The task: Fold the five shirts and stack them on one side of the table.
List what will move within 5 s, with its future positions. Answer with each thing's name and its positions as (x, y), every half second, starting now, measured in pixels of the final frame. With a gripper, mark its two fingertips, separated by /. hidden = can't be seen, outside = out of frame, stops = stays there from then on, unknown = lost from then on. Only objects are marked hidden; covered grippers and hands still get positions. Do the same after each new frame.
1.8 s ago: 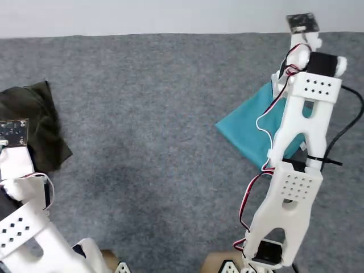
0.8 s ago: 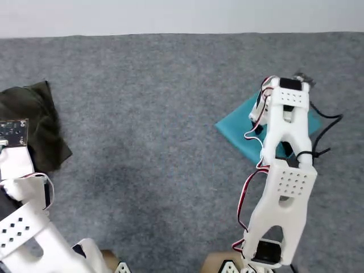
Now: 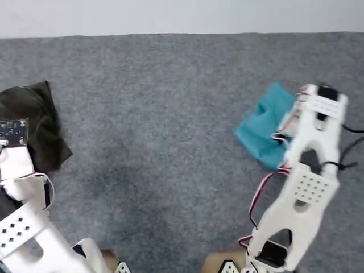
teal folded shirt: (283, 130) (327, 149) (353, 164) (360, 173) stops
dark olive printed shirt: (28, 127) (28, 127) (28, 127) (28, 127) (28, 127) (28, 127) (28, 127) (28, 127) (25, 124) (109, 126) (155, 130)
left gripper: (14, 151)/(25, 150) (14, 151)/(25, 150) (14, 151)/(25, 150) (14, 151)/(25, 150) (11, 150)/(24, 149) (6, 149)/(22, 144) (5, 151)/(23, 145) (13, 147)/(20, 143) (1, 132)/(6, 129) (88, 116)/(94, 116) (124, 115)/(135, 119)
right gripper: (286, 139)/(296, 144) (334, 158)/(341, 163) outside outside (354, 164)/(359, 177) (336, 154)/(346, 163) (301, 168)/(310, 172) (296, 179)/(303, 181) (295, 182)/(302, 184) (295, 182)/(302, 184) (286, 179)/(293, 181)

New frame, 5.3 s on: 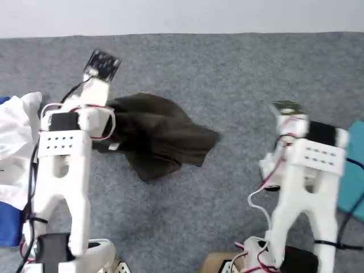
dark olive printed shirt: (149, 134) (147, 134) (147, 134) (147, 134) (148, 134) (148, 133) (149, 133) (149, 134) (155, 132) (163, 129) (170, 127)
left gripper: (101, 128)/(118, 133) (59, 133)/(67, 135) (54, 133)/(61, 134) (49, 133)/(56, 134) (46, 133)/(53, 134) (46, 133)/(53, 134) (45, 133)/(52, 134) (45, 133)/(52, 134) (61, 135)/(71, 138) (86, 140)/(101, 146) (108, 143)/(125, 151)
right gripper: (272, 175)/(280, 175) (216, 158)/(226, 152) (200, 152)/(210, 147) (185, 147)/(193, 141) (184, 141)/(191, 136) (193, 136)/(199, 132) (201, 133)/(206, 130) (204, 141)/(209, 138) (218, 135)/(223, 132) (239, 119)/(244, 116) (258, 106)/(262, 104)

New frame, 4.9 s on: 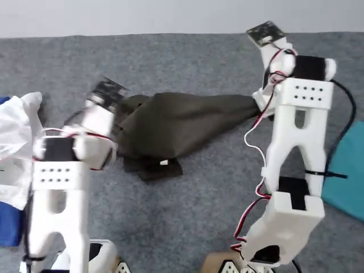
dark olive printed shirt: (169, 127) (171, 126) (173, 124) (174, 123) (176, 123) (179, 130) (184, 141) (188, 150) (188, 150) (184, 141) (179, 129)
left gripper: (107, 144)/(125, 152) (113, 139)/(126, 145) (118, 134)/(128, 138) (124, 129)/(129, 131) (98, 110)/(103, 114) (95, 118)/(100, 122) (107, 143)/(111, 147) (116, 164)/(120, 168) (115, 166)/(119, 171) (106, 142)/(110, 146) (96, 111)/(100, 115)
right gripper: (257, 106)/(261, 104) (262, 107)/(267, 104) (268, 107)/(272, 104) (274, 108)/(278, 105) (289, 98)/(294, 94) (284, 99)/(289, 96) (265, 110)/(269, 106) (250, 118)/(254, 114) (250, 118)/(254, 114) (255, 107)/(259, 104) (262, 95)/(266, 90)

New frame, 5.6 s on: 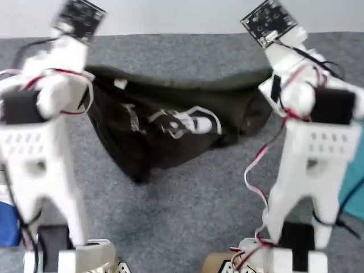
dark olive printed shirt: (173, 115) (171, 107) (189, 126) (198, 147) (202, 173) (196, 161) (191, 149) (191, 136) (193, 117) (192, 132) (195, 148)
left gripper: (83, 74)/(88, 77) (33, 66)/(40, 69) (1, 78)/(6, 78) (0, 104)/(0, 104) (0, 151)/(0, 149) (34, 114)/(37, 115) (68, 83)/(74, 85) (98, 71)/(103, 74) (103, 54)/(108, 57) (102, 80)/(106, 83) (106, 114)/(109, 118)
right gripper: (270, 79)/(275, 75) (297, 47)/(305, 44) (351, 49)/(356, 48) (363, 73)/(363, 73) (363, 119)/(363, 121) (322, 94)/(325, 93) (284, 68)/(290, 66) (268, 44)/(273, 41) (262, 26)/(268, 23) (253, 67)/(258, 64) (258, 109)/(262, 105)

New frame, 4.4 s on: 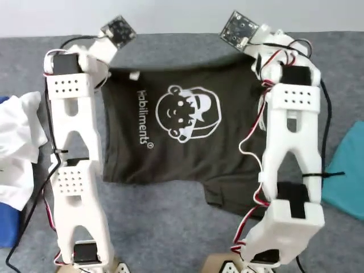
dark olive printed shirt: (192, 128) (195, 148) (197, 150) (198, 153) (198, 155) (198, 155) (198, 155) (198, 155) (198, 155) (198, 155) (199, 151)
left gripper: (102, 73)/(106, 77) (103, 105)/(107, 110) (116, 148)/(119, 152) (110, 155)/(114, 159) (110, 159)/(113, 164) (106, 155)/(110, 162) (102, 148)/(105, 160) (98, 141)/(101, 157) (100, 130)/(109, 141) (107, 132)/(118, 139) (111, 136)/(122, 142)
right gripper: (252, 57)/(257, 54) (258, 106)/(262, 102) (257, 123)/(261, 119) (255, 157)/(259, 153) (256, 169)/(260, 165) (257, 164)/(263, 159) (259, 156)/(268, 150) (261, 148)/(272, 141) (256, 137)/(267, 131) (251, 130)/(259, 126) (255, 118)/(262, 116)

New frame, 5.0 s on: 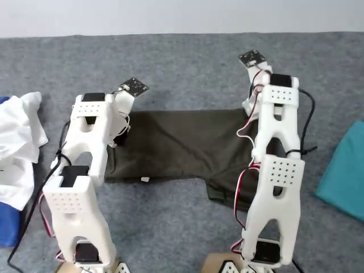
left gripper: (111, 136)/(122, 142) (110, 131)/(120, 137) (107, 104)/(118, 110) (159, 132)/(166, 141) (210, 161)/(215, 172) (247, 193)/(250, 211) (246, 191)/(249, 208) (243, 187)/(246, 200) (244, 190)/(246, 195) (243, 181)/(245, 186) (241, 166)/(242, 170)
right gripper: (255, 118)/(262, 116) (252, 104)/(260, 101) (258, 82)/(267, 80) (281, 84)/(289, 83) (305, 86)/(312, 85) (316, 93)/(322, 93) stops

